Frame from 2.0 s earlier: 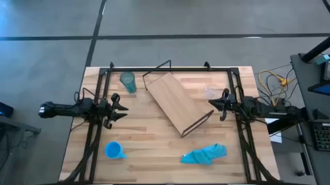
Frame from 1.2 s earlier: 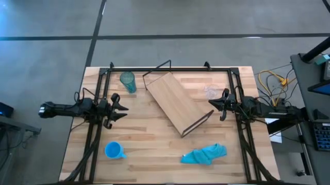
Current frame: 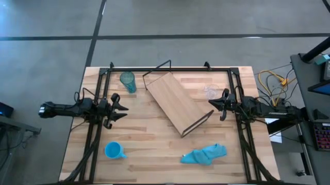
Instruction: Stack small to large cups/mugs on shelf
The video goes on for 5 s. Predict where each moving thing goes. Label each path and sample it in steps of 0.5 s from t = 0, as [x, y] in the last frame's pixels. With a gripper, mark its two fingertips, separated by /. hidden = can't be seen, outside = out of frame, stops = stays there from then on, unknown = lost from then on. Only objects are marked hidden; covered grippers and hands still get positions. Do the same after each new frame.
robot's left gripper: [129, 110]/[127, 114] [129, 110]/[127, 114] [125, 107]/[123, 111] [120, 101]/[119, 105] [121, 101]/[119, 105] [121, 100]/[119, 104] stops
robot's right gripper: [208, 101]/[208, 101] [209, 100]/[209, 100] [213, 95]/[213, 95] [222, 82]/[222, 82] [217, 84]/[218, 82] [218, 94]/[220, 91] [214, 96]/[216, 94] [210, 91]/[212, 89] [208, 95]/[210, 93] stops

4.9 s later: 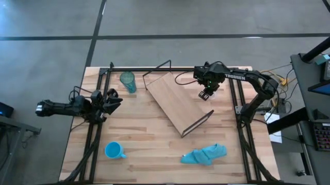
small clear plastic cup: [211, 92] [210, 92] [204, 84] [189, 76] [176, 77] [167, 83] [164, 85] stops
robot's right gripper: [209, 94]/[211, 92] [209, 94]/[210, 94] [203, 87]/[203, 87] [188, 78]/[188, 78] [176, 81]/[176, 81] [169, 88]/[169, 87] [166, 88]/[166, 88] [166, 89]/[166, 89] [165, 88]/[165, 88] [165, 89]/[165, 88] [162, 88]/[163, 87]

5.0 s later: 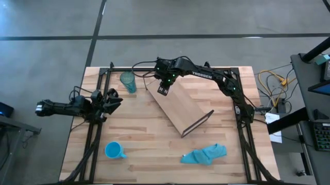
robot's left gripper: [123, 100]/[122, 103] [124, 100]/[122, 103] [124, 100]/[122, 103] [124, 100]/[122, 103] [124, 100]/[122, 103] [124, 100]/[122, 103] [124, 100]/[122, 103] [123, 99]/[121, 103] [131, 108]/[130, 112] [131, 114]/[130, 116] [133, 136]/[135, 137]
robot's right gripper: [162, 88]/[163, 87] [158, 86]/[159, 84] [158, 84]/[159, 83] [164, 82]/[164, 82] [164, 80]/[164, 80] [164, 84]/[164, 84] [164, 85]/[164, 85] [161, 83]/[161, 83] [170, 98]/[170, 97] [171, 112]/[171, 110] [174, 114]/[174, 112]

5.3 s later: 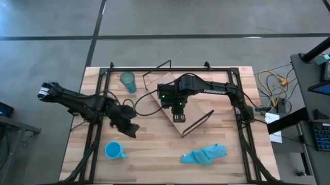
blue mug: [114, 151] [114, 151] [114, 151] [114, 151] [114, 151] [114, 151] [116, 149] [121, 147] hidden [147, 121] [153, 114]
robot's left gripper: [134, 137]/[136, 138] [123, 137]/[125, 140] [119, 147]/[122, 149] [119, 150]/[123, 151] [120, 152]/[124, 153] [119, 151]/[123, 152] [123, 151]/[123, 152] [127, 155]/[127, 155] [134, 147]/[134, 147] [141, 132]/[141, 132] [148, 116]/[148, 116]
robot's right gripper: [174, 114]/[174, 112] [174, 114]/[174, 112] [174, 114]/[174, 112] [174, 114]/[174, 112] [174, 116]/[174, 114] [174, 116]/[174, 114] [174, 116]/[174, 114] [174, 116]/[174, 114] [174, 116]/[174, 114] [177, 104]/[177, 102] [182, 99]/[182, 98]

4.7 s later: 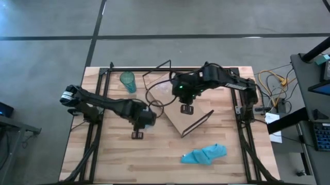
blue mug: [147, 121] [157, 109] [168, 104] [171, 101] [172, 101] stops
robot's left gripper: [145, 125]/[145, 125] [152, 112]/[152, 112] [165, 108]/[165, 108] [168, 103]/[168, 103] [171, 104]/[171, 104] [172, 105]/[172, 105] stops
robot's right gripper: [180, 101]/[180, 99] [182, 99]/[182, 98] [183, 93]/[183, 92] [184, 91]/[184, 90] [192, 82]/[193, 80] [193, 83]/[193, 82] [196, 95]/[196, 93] [193, 94]/[194, 93] [193, 94]/[193, 93] [186, 98]/[186, 98] [182, 99]/[183, 98]

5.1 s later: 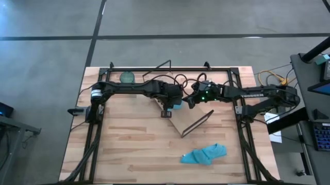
robot's left gripper: [174, 105]/[174, 105] [174, 105]/[174, 105] [175, 104]/[175, 106] [176, 104]/[176, 106] [176, 106]/[176, 108] [175, 103]/[175, 105] [169, 111]/[169, 112] [166, 109]/[166, 109] [167, 106]/[167, 106] [168, 105]/[168, 105] [157, 91]/[157, 91]

